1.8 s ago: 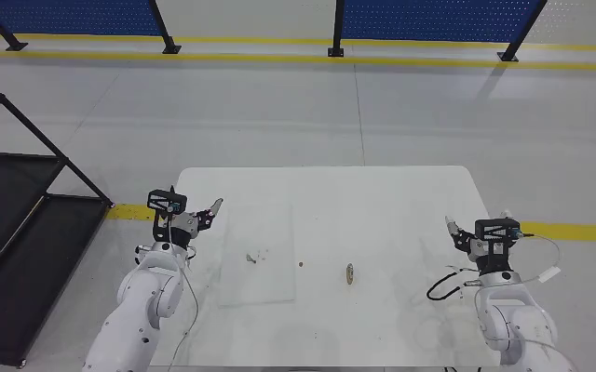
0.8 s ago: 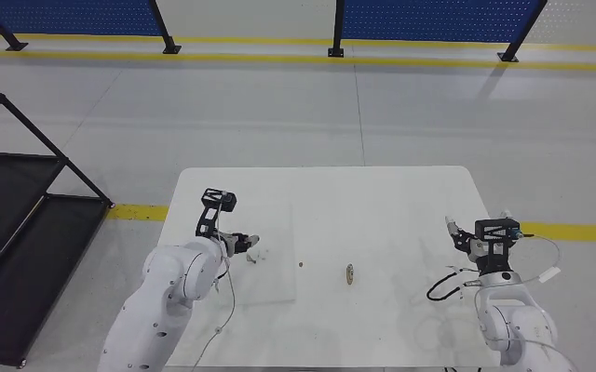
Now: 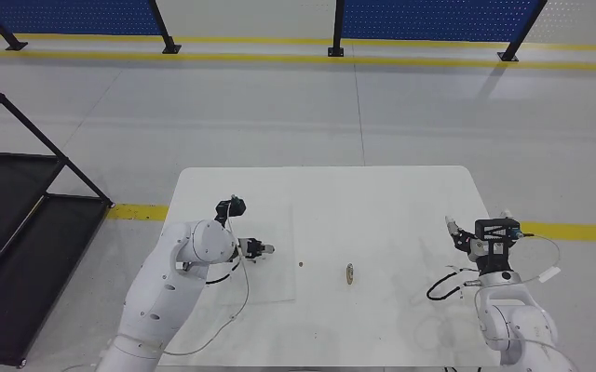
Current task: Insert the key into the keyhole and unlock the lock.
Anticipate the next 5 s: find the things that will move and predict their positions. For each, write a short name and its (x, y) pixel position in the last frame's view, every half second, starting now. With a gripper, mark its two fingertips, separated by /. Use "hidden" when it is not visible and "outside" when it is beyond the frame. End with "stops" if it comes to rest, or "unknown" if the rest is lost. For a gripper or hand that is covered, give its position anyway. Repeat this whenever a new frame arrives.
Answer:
small metal key: (251, 259) (251, 259) (251, 259) (251, 259) (251, 259) (251, 258) (254, 254) (256, 248) (252, 240) (249, 234) (249, 234)
robot's left gripper: (230, 252)/(276, 248) (238, 253)/(265, 251) (247, 255)/(258, 254) (250, 256)/(257, 256) (250, 258)/(256, 258) (252, 259)/(252, 259) (254, 253)/(255, 253) (256, 249)/(257, 249) (247, 239)/(247, 239) (249, 233)/(249, 233) (249, 233)/(249, 233)

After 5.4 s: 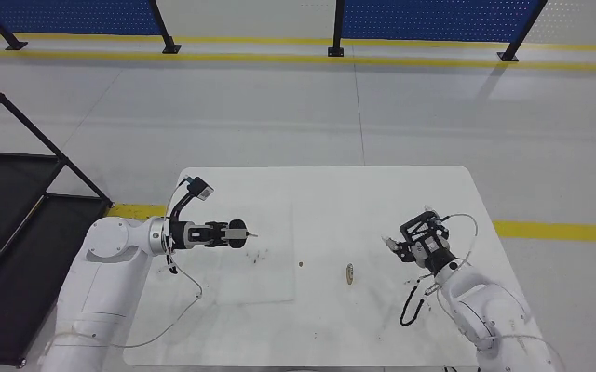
brass padlock: (350, 273) (350, 273) (350, 273) (350, 273) (350, 273) (350, 274) (350, 274) (349, 274) (338, 263) (335, 259) (333, 251)
robot's right gripper: (380, 239)/(430, 211) (351, 271)/(394, 243) (347, 269)/(392, 248) (342, 275)/(387, 252) (326, 277)/(373, 259) (328, 278)/(374, 260) (330, 280)/(360, 269) (343, 275)/(344, 274) (331, 261)/(332, 261) (326, 256)/(326, 257) (326, 256)/(326, 257)

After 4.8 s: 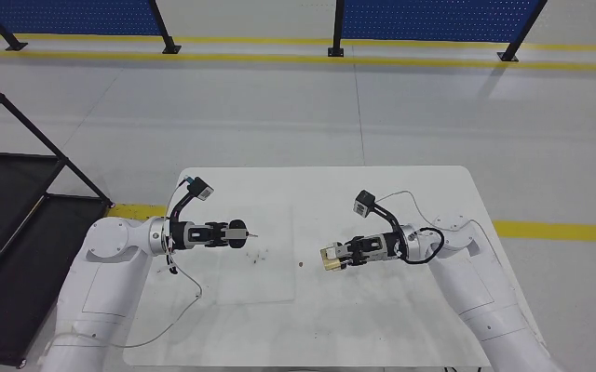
small metal key: (249, 234) (249, 234) (255, 235) (280, 238) (299, 237) (299, 233) (300, 234) (302, 235) (301, 234) (297, 233) (291, 233)
brass padlock: (333, 258) (330, 242) (324, 237) stops
robot's left gripper: (249, 233)/(249, 233) (249, 233)/(249, 233) (249, 233)/(249, 233) (273, 240)/(273, 240) (299, 235)/(299, 235) (299, 231)/(299, 231) (300, 232)/(300, 232) (301, 232)/(301, 232) (303, 233)/(303, 233) (294, 228)/(294, 228) (294, 232)/(294, 232)
robot's right gripper: (326, 256)/(326, 257) (323, 235)/(322, 235) (318, 233)/(318, 234) stops

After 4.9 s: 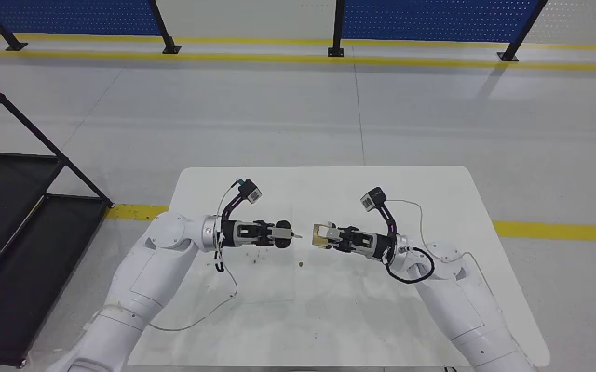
small metal key: (293, 235) (283, 227) (278, 225) (276, 222) (267, 211) (265, 208) (269, 214) (273, 223) (276, 229) (277, 227) (281, 227)
robot's left gripper: (294, 233)/(294, 233) (285, 227)/(285, 227) (280, 224)/(280, 225) (278, 222)/(279, 223) (268, 207)/(268, 208) (267, 208)/(267, 209) (272, 208)/(272, 209) (277, 232)/(277, 232) (276, 229)/(276, 229) (275, 236)/(275, 236) (284, 229)/(284, 229)

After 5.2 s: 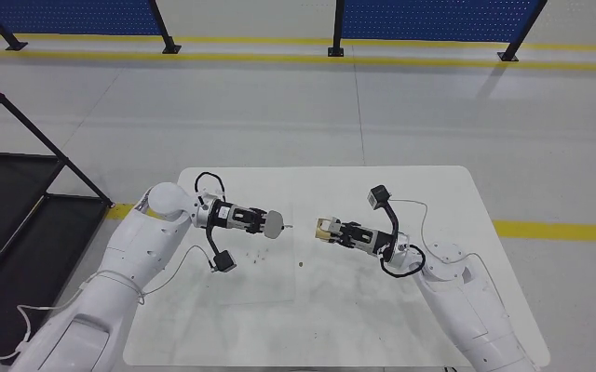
small metal key: (284, 227) (289, 234) (294, 238) (295, 240) (296, 241) (297, 243) (297, 246) (292, 246) (293, 249) (294, 251) (295, 255)
brass padlock: (327, 231) (321, 238) (317, 242) (316, 242) (315, 243) (314, 244) (314, 247) (319, 248) (320, 250) (321, 251) (321, 255)
robot's left gripper: (284, 229)/(284, 229) (291, 237)/(291, 237) (293, 241)/(293, 241) (295, 242)/(295, 243) (296, 242)/(296, 243) (297, 247)/(297, 247) (296, 253)/(296, 253) (291, 251)/(291, 251) (292, 256)/(292, 256) (293, 258)/(293, 258) (294, 262)/(294, 262)
robot's right gripper: (321, 226)/(321, 226) (311, 239)/(311, 240) (311, 237)/(311, 237) (309, 238)/(309, 238) (307, 239)/(307, 240) (307, 240)/(307, 240) (306, 245)/(306, 245) (310, 247)/(310, 247) (314, 252)/(314, 252) (313, 250)/(313, 251) (313, 257)/(313, 257)

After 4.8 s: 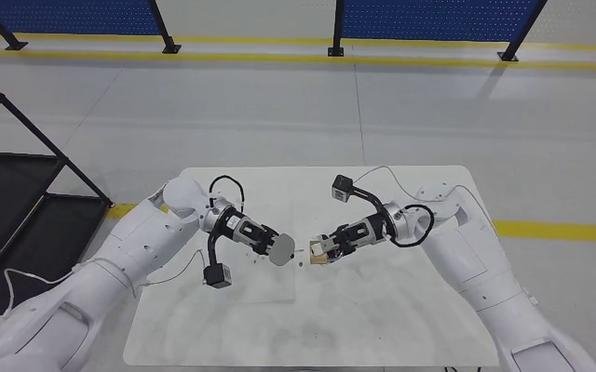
small metal key: (294, 252) (297, 260) (298, 264) (299, 265) (301, 265) (303, 264) (305, 263) (306, 262) stops
robot's left gripper: (293, 259)/(293, 259) (295, 267)/(295, 267) (297, 270)/(297, 270) (298, 272)/(298, 272) (299, 272)/(299, 272) (300, 271)/(300, 271) (302, 270)/(302, 270) (303, 268)/(303, 268) (306, 268)/(306, 269) (308, 265)/(308, 266) (282, 235)/(292, 252)

